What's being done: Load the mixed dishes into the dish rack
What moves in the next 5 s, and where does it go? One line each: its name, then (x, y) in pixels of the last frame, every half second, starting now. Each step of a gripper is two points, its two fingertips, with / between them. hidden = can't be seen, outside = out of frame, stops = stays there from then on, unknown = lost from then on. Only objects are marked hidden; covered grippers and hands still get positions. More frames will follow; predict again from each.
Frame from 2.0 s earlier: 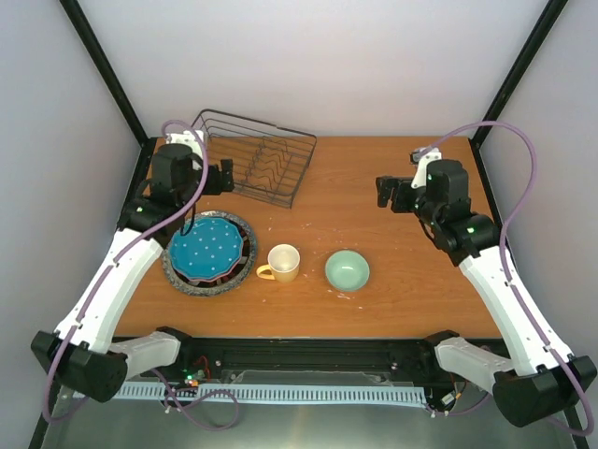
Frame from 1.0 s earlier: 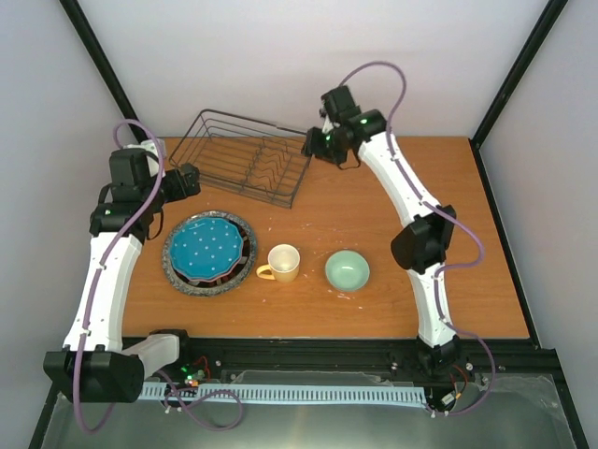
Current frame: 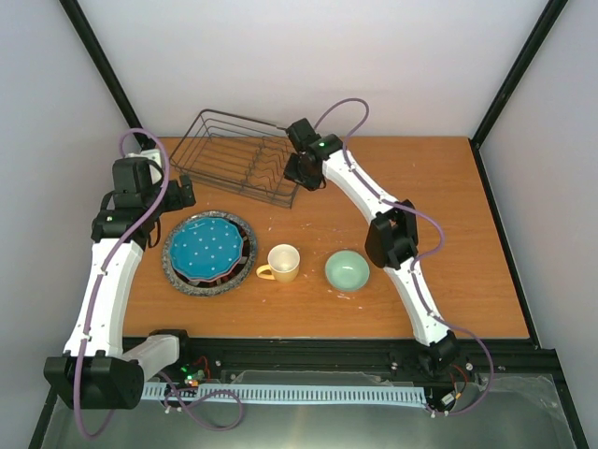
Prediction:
dark wire dish rack: (246, 159) (240, 162) (252, 163) (294, 157) (313, 176) (337, 179) stops
robot's left gripper: (151, 190)/(190, 183) (153, 194)/(191, 187) (153, 197)/(191, 190) (155, 199)/(192, 193) (157, 204)/(194, 197) (160, 208)/(197, 201) (175, 215)/(208, 208) (171, 211)/(198, 201) (171, 204)/(196, 198) (208, 208)/(234, 212) (207, 208)/(235, 212)
robot's right gripper: (289, 179)/(301, 184) (295, 188)/(296, 188) (315, 181)/(315, 182) (360, 172)/(361, 172) (381, 190)/(382, 190) (406, 198)/(407, 198) (403, 198)/(405, 198) (406, 200)/(424, 202) (422, 168)/(447, 172) (369, 268)/(384, 267) (363, 270)/(378, 269)

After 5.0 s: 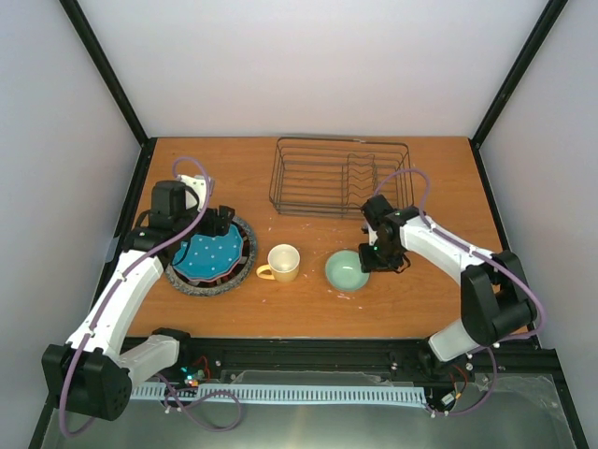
pale green bowl: (347, 270) (342, 270) (351, 209) (328, 185) (317, 179) (308, 175) (308, 173) (307, 176) (308, 181) stops
robot's left gripper: (206, 207)/(234, 212) (207, 206)/(236, 210) (232, 186)/(256, 194) (271, 173)/(275, 181) (298, 179)/(295, 188) (302, 178)/(296, 189) (301, 181)/(296, 188) (302, 182)/(295, 191) (301, 184)/(296, 192) (301, 188)/(296, 196) (302, 191)/(297, 198)
robot's right gripper: (363, 270)/(377, 269) (359, 272)/(361, 272) (365, 213)/(366, 214) (336, 192)/(337, 193) (325, 187)/(325, 188) (315, 184)/(315, 185) (314, 183)/(314, 184) (312, 186)/(312, 187) (315, 191)/(315, 192) (316, 196)/(316, 197) (316, 199)/(316, 200)

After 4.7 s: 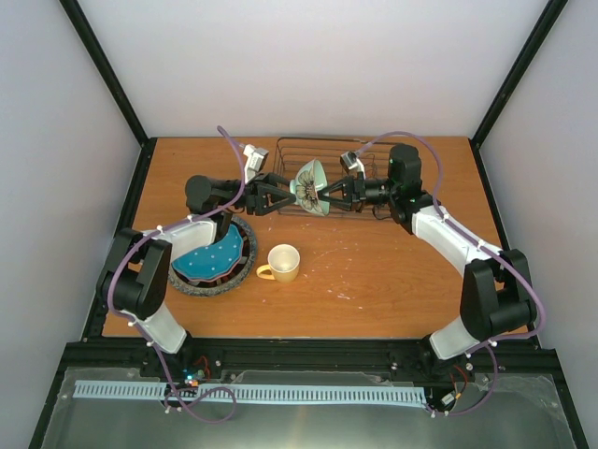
pale green bowl: (311, 187) (311, 181) (312, 173) (312, 161) (312, 146) (320, 134) (314, 145) (306, 164) (306, 175) (308, 176) (311, 172)
robot's left gripper: (302, 190)/(296, 197) (303, 188)/(298, 194) (303, 174)/(300, 177) (299, 162)/(298, 163) (298, 152)/(299, 153) (297, 119)/(308, 123) (300, 143)/(314, 154) (292, 154)/(304, 168) (297, 167)/(309, 180) stops
robot's right gripper: (316, 198)/(316, 198) (316, 196)/(316, 197) (314, 186)/(314, 188) (315, 174)/(315, 178) (328, 165)/(330, 171) (361, 168)/(369, 171) (401, 169)/(412, 171) (400, 173)/(411, 176) (393, 176)/(404, 178) (390, 178)/(400, 181) (388, 178)/(398, 180)

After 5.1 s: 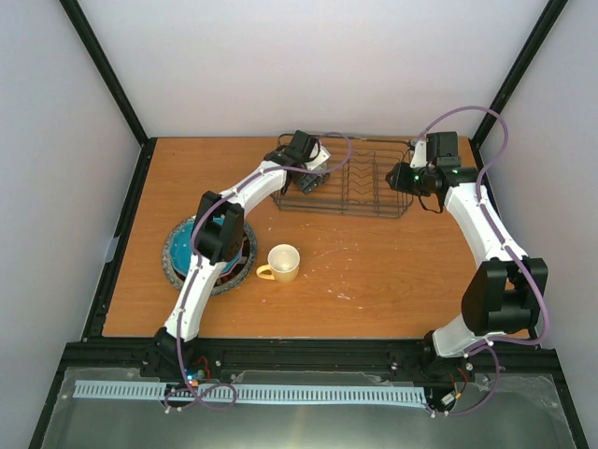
yellow mug: (281, 264) (281, 264) (281, 264) (283, 264) (285, 265) (281, 265) (281, 265) (282, 267) (295, 222) (329, 171) (308, 184)
robot's left gripper: (295, 162)/(313, 183) (283, 123)/(310, 145) (216, 158)/(251, 164) (200, 168)/(237, 173) (200, 174)/(237, 179) (202, 172)/(238, 178) (203, 173)/(239, 178) (204, 177)/(240, 182) (217, 176)/(249, 181) (268, 178)/(274, 176) (278, 179)/(278, 174)
robot's right gripper: (387, 178)/(398, 180) (393, 175)/(403, 177) (308, 267)/(318, 264) (288, 259)/(299, 256) (287, 262)/(298, 258) (280, 243)/(291, 240) (289, 251)/(300, 247) (293, 262)/(299, 260) (302, 231)/(303, 231) (344, 170)/(346, 169) (326, 172)/(328, 171)

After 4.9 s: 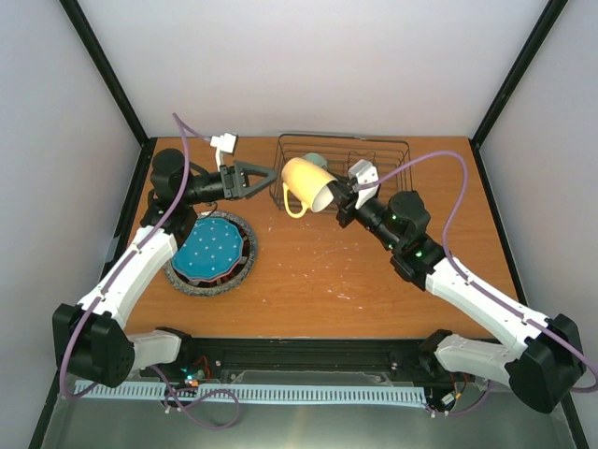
yellow mug: (308, 185) (306, 174) (306, 167) (308, 141) (307, 147) (313, 164) (321, 175) (324, 179) (328, 181) stops
robot's left gripper: (276, 178)/(276, 173) (289, 185)/(291, 182) (289, 181)/(290, 180) (290, 156)/(291, 156) (286, 148)/(288, 149) (302, 165)/(304, 168) (309, 177)/(310, 180) (308, 173)/(309, 176) (313, 181)/(314, 184) (317, 178)/(319, 181) (316, 176)/(317, 179)
robot's right gripper: (327, 176)/(328, 175) (323, 164)/(325, 163) (323, 160)/(325, 159) (326, 156)/(349, 143) (366, 173)/(394, 165) (365, 175)/(392, 167) (371, 171)/(398, 164) (367, 171)/(393, 164) stops

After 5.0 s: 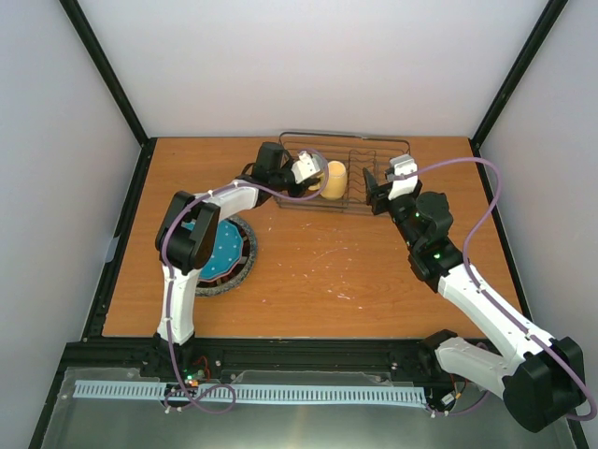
yellow mug: (332, 181) (319, 169) (320, 176) (322, 184) (323, 184) (323, 183) hidden (323, 183) stops
robot's left gripper: (315, 176)/(317, 179) (306, 164)/(307, 167) (310, 173)/(311, 176) (311, 175)/(311, 181) (311, 171)/(312, 184) (287, 119)/(300, 142) (150, 136)/(172, 135) (163, 211)/(179, 204) (159, 228)/(176, 223) (164, 236)/(180, 234) (170, 243)/(182, 240)
robot's right gripper: (365, 168)/(390, 160) (363, 163)/(387, 153) (361, 163)/(384, 154) (357, 161)/(379, 152) (357, 162)/(379, 152) (361, 159)/(386, 150) (304, 181)/(319, 171) (271, 249)/(283, 241) (260, 255)/(271, 249) stops

